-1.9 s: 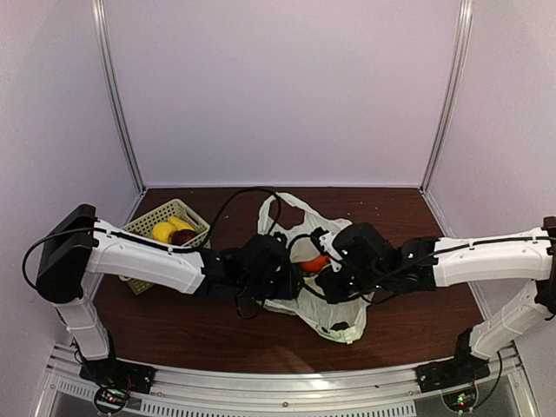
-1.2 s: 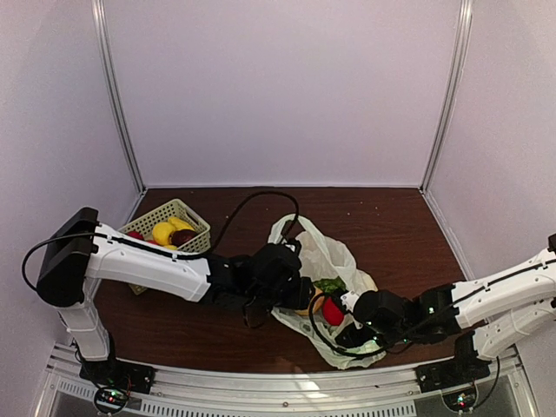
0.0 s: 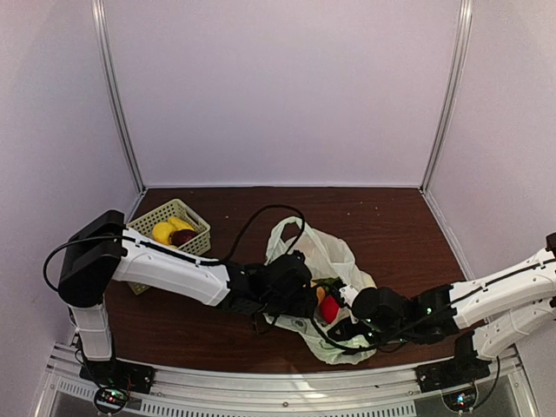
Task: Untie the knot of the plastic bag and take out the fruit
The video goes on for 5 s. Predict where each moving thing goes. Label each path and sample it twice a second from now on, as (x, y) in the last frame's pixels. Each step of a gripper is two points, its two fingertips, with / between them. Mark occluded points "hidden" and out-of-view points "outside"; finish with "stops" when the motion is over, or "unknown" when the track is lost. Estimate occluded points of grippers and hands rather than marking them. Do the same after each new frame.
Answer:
pale green plastic bag: (321, 294) (320, 288) (317, 283) (312, 281) (311, 281) (311, 281) (310, 281) (310, 282) (311, 280) (311, 273) (316, 278)
pale orange peach: (310, 295) (314, 294) (317, 289) (294, 259) (217, 225) (156, 227) (149, 248) (144, 259) (145, 262) (145, 262) hidden
robot's left gripper: (292, 299)/(316, 302) (294, 298)/(318, 302) (300, 295)/(323, 301) (280, 270)/(304, 274) (186, 198)/(207, 193) (137, 244)/(157, 238) (132, 258)/(153, 253) (130, 258)/(158, 251) (136, 244)/(161, 236) (203, 251)/(232, 255) (281, 262)/(312, 271)
robot's right gripper: (329, 335)/(329, 335) (329, 330)/(329, 330) (326, 322)/(326, 322) (327, 320)/(327, 320) (328, 317)/(328, 317) (327, 319)/(327, 319) (326, 318)/(326, 318) (326, 318)/(326, 318) (320, 321)/(332, 316) (323, 295)/(348, 283) (351, 276)/(384, 267)

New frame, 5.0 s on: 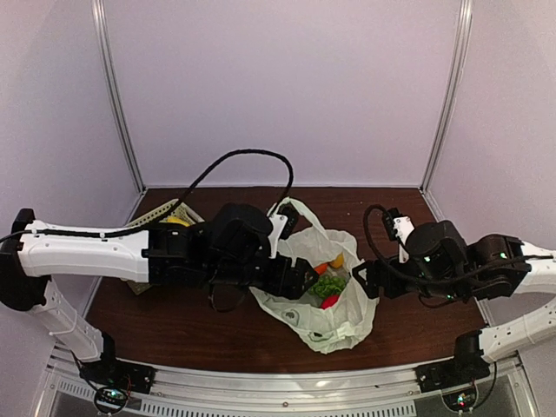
pale green plastic bag: (316, 279) (318, 279) (323, 298) (324, 300) (327, 299) (327, 299) (328, 300) (328, 301) (327, 299) (324, 299) (321, 297)
red apple: (330, 303) (330, 302) (337, 310) (335, 310) (334, 310) (334, 309) hidden (342, 304) (336, 303) (325, 295) (234, 225)
robot's left gripper: (286, 268)/(317, 277) (305, 293)/(332, 301) (314, 328)/(331, 335) (317, 319)/(337, 325) (326, 297)/(344, 300) (323, 305)/(341, 309) (328, 309)/(353, 315) (330, 311)/(356, 318) (316, 300)/(340, 306) (313, 297)/(334, 308) (226, 221)/(247, 220)
robot's right gripper: (353, 272)/(386, 264) (342, 277)/(368, 270) (361, 316)/(382, 310) (369, 318)/(369, 318) (369, 317)/(369, 317) stops

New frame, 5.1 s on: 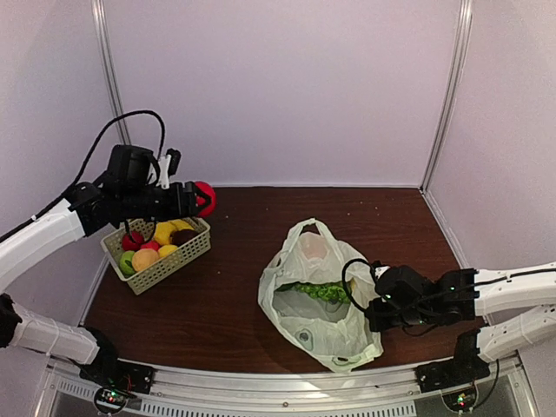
red apple: (199, 199) (149, 214) (146, 223) (145, 228) (145, 228) (145, 228) (145, 228) (145, 228) (145, 228) (145, 228) hidden
robot's left gripper: (191, 206)/(212, 202) (137, 220)/(159, 214) (135, 233)/(156, 229) (134, 235)/(161, 231) (125, 220)/(153, 213) (160, 241)/(180, 236) (265, 252)/(288, 259) (306, 280)/(323, 288) (321, 289)/(336, 296) (307, 283)/(326, 294) (302, 287)/(319, 297)
robot's right gripper: (366, 313)/(366, 313) (365, 310)/(365, 310) (365, 309)/(365, 309) (365, 310)/(365, 310) (364, 308)/(364, 308) (360, 304)/(360, 304) stops

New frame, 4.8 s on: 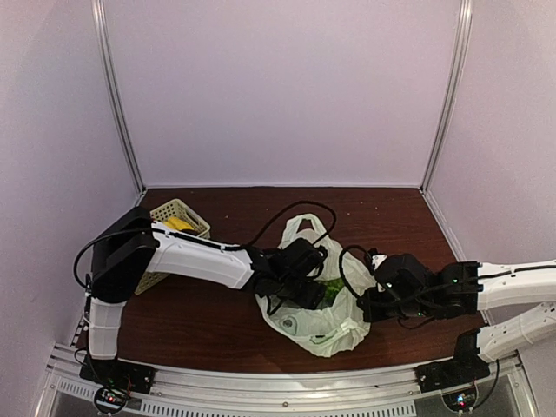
robot's left gripper: (301, 286)/(322, 297) (307, 289)/(313, 293) (316, 280)/(317, 280) (308, 283)/(315, 287) (307, 296)/(316, 300) (294, 289)/(309, 294) (301, 286)/(314, 290) (308, 281)/(315, 285) (312, 283)/(312, 283) (323, 299)/(323, 299) (301, 298)/(317, 305)
robot's right gripper: (358, 303)/(358, 303) (358, 303)/(358, 303) (359, 302)/(359, 302) (360, 313)/(360, 313) (362, 317)/(362, 317) (358, 315)/(358, 315) (356, 315)/(356, 315) (354, 315)/(354, 315) (354, 314)/(354, 314) (355, 316)/(363, 314) (354, 275)/(375, 269)

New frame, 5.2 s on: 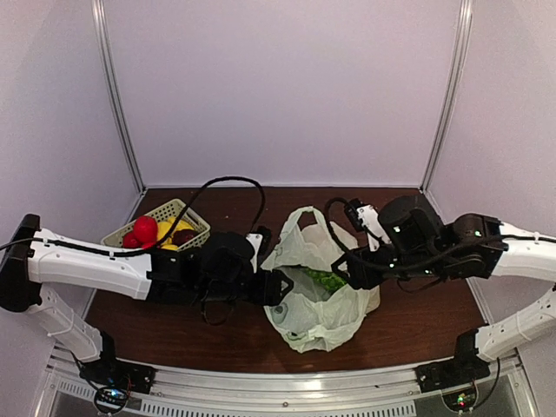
pale green plastic bag: (320, 281) (320, 282) (320, 282) (320, 280) (320, 282) (321, 281) (321, 280) (322, 277) (325, 268) (319, 277) (312, 288)
bunch of green grapes: (324, 280) hidden (324, 281) hidden hidden hidden hidden (316, 274) (324, 247) (324, 231) (319, 223)
robot's left gripper: (270, 282)/(293, 285) (255, 297)/(280, 295) (270, 302)/(271, 302) (268, 305)/(268, 305) (266, 308)/(266, 308) (269, 305)/(269, 305) (276, 300)/(276, 300) (264, 293)/(279, 294) (242, 258)/(270, 264) (286, 254)/(312, 267) (296, 240)/(320, 251)
robot's right gripper: (332, 268)/(350, 260) (295, 289)/(306, 282) (302, 284)/(311, 278) (317, 273)/(332, 263) (317, 282)/(334, 270) (324, 279)/(328, 277) (317, 275)/(320, 273) (317, 281)/(319, 279) (325, 240)/(328, 239) (320, 238)/(323, 237) (314, 206)/(316, 206)

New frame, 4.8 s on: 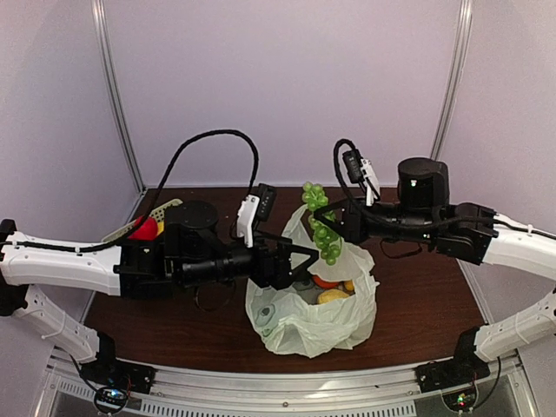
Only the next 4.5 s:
bunch of green grapes: (321, 222) (315, 224) (316, 226) (309, 231) (267, 222) (222, 216) (187, 213) (186, 215) (188, 222) (189, 222)
robot's left gripper: (292, 243)/(317, 255) (310, 235)/(329, 248) (317, 240)/(325, 246) (314, 249)/(316, 250) (283, 239)/(285, 239) (191, 198)/(193, 198) (185, 206)/(187, 205) (187, 209)/(188, 208) (180, 214)/(194, 212) (166, 188)/(190, 183)
robot's right gripper: (316, 214)/(318, 214) (305, 214)/(305, 213) (303, 217)/(303, 217) (306, 220)/(311, 221) (327, 209)/(340, 211) (348, 209)/(366, 211) (357, 220)/(374, 223) (356, 224)/(374, 227) (355, 228)/(374, 230) (354, 244)/(378, 242)

